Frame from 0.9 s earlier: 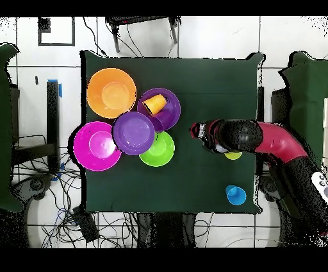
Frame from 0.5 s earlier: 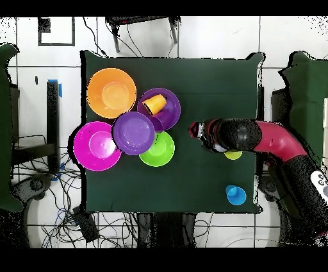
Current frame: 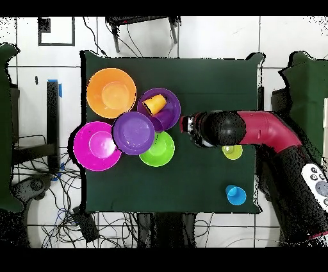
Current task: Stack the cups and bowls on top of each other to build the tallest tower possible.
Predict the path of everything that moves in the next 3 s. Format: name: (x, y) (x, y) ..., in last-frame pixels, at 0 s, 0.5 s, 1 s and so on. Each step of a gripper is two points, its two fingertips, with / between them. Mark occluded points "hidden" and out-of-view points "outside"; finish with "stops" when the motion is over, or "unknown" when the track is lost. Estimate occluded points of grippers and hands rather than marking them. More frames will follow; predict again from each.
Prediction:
robot gripper: (194, 138)/(197, 124) (193, 137)/(196, 123) (192, 139)/(195, 125) (191, 140)/(193, 127) (189, 141)/(192, 127) (188, 142)/(191, 128) (189, 139)/(192, 126)

